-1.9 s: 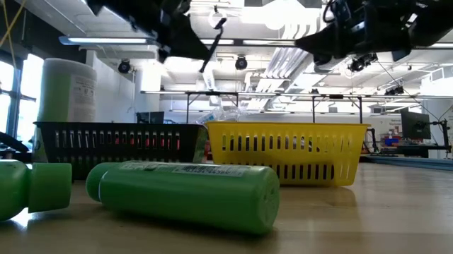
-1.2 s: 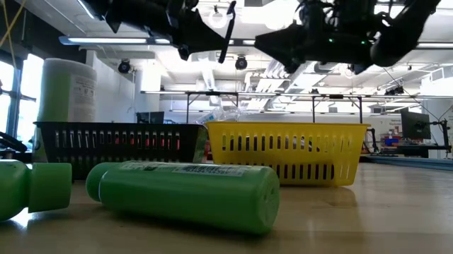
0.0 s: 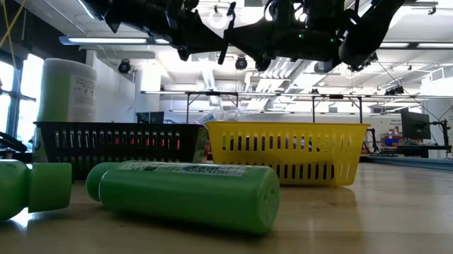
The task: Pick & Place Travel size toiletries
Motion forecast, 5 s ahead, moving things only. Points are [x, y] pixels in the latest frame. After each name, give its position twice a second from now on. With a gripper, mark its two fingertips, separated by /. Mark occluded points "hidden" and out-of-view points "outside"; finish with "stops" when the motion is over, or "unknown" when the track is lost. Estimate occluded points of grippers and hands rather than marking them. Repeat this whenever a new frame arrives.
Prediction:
dark blue razor: [227, 34] [227, 34] [227, 35] [235, 40] [255, 83] [266, 101] hidden hidden hidden hidden hidden
robot's left gripper: [226, 48]/[227, 47] [226, 48]/[226, 47] [225, 52]/[226, 49] [215, 41]/[217, 36] [208, 47]/[211, 42] [207, 50]/[209, 46] [206, 53]/[208, 48] [205, 55]/[206, 51] [202, 60]/[203, 56] [200, 62]/[202, 58] [215, 68]/[219, 63]
robot's right gripper: [225, 33]/[225, 36] [225, 34]/[225, 35] [225, 35]/[225, 36] [233, 40]/[232, 42] [252, 84]/[252, 85] [268, 105]/[268, 107] [269, 110]/[268, 116] [267, 84]/[266, 88] [270, 54]/[270, 54] [272, 56]/[272, 56] [279, 64]/[279, 64]

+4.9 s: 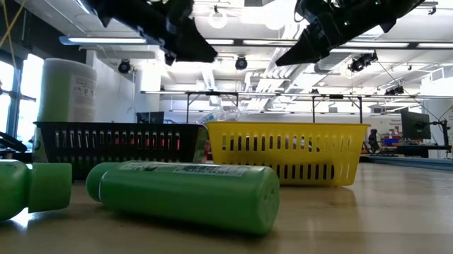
robot's left gripper: [213, 62]/[216, 57] [224, 76]/[230, 72] [227, 74]/[233, 70] [228, 83]/[233, 81] [228, 88]/[233, 86] [222, 94]/[235, 90] [219, 98]/[234, 92] [224, 101]/[241, 97] [224, 128]/[243, 127] [221, 143]/[241, 142] [222, 154]/[242, 153]
robot's right gripper: [276, 63]/[276, 63] [299, 52]/[299, 52] [314, 56]/[314, 56] [325, 52]/[325, 52] stops

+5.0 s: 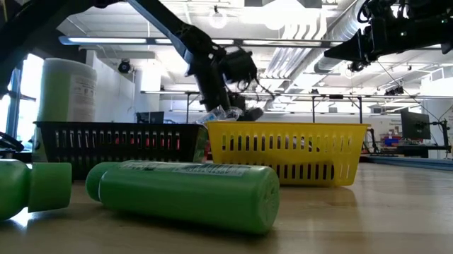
small green bottle: hidden hidden hidden hidden hidden [232, 126] [214, 107] [182, 75] [158, 84] [135, 104] [128, 131]
robot's left gripper: [222, 154]/[242, 153] [224, 162]/[244, 161] [224, 162]/[242, 162] [225, 162]/[239, 162] [226, 162]/[239, 162] [230, 144]/[240, 144] [213, 99]/[221, 96] [186, 75]/[189, 68] [150, 106]/[148, 98] [132, 125]/[129, 119] [132, 125]/[129, 119]

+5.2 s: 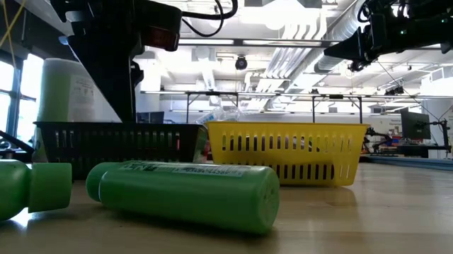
robot's left gripper: [132, 126]/[128, 118] [132, 125]/[127, 119] [143, 108]/[139, 104] [172, 93]/[170, 85] [211, 63]/[212, 49] [214, 65]/[215, 52] [234, 59]/[237, 25] outside outside [252, 49]/outside [205, 129]/[199, 95]
robot's right gripper: [324, 52]/[324, 52] [324, 52]/[324, 52] [324, 52]/[324, 52] [324, 51]/[324, 51] [325, 39]/[325, 39] [326, 37]/[326, 37] [329, 42]/[329, 42] stops

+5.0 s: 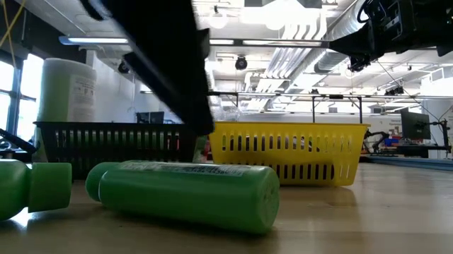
small green bottle: [184, 196] [180, 194] [162, 190] [163, 190] [163, 190] [163, 190] [163, 182] [154, 138] [129, 85] [143, 90] [149, 103]
small green bottle: [30, 189] [30, 189] [20, 191] stops
robot's left gripper: [205, 129]/[199, 95] [175, 159]/[160, 148] [163, 206]/[141, 218] [164, 206]/[142, 218] [159, 209]/[135, 220] [158, 210]/[137, 219] [168, 206]/[152, 216] [155, 147]/[136, 142] [132, 98]/[113, 96] [145, 95]/[133, 96] [152, 104]/[143, 109]
robot's right gripper: [329, 45]/[329, 45] [329, 45]/[329, 45] [329, 45]/[329, 45] [329, 45]/[329, 45] [329, 45]/[329, 45] [329, 45]/[329, 45] [329, 45]/[329, 45] [329, 46]/[329, 46] [329, 47]/[329, 47] [327, 55]/[327, 55] [320, 69]/[320, 69]

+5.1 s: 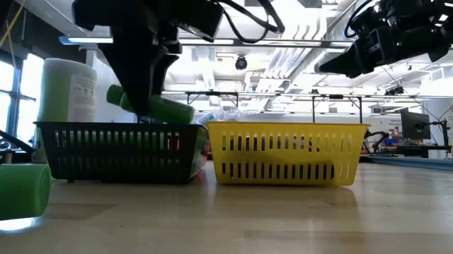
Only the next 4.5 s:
small green bottle: [151, 106] [146, 108] [144, 141] stops
robot's left gripper: [152, 108]/[143, 113] [148, 111]/[138, 116] [155, 111]/[144, 117] [127, 111]/[114, 105] [107, 104]/[92, 80] [60, 92]/[29, 58] [15, 74]/outside outside outside outside

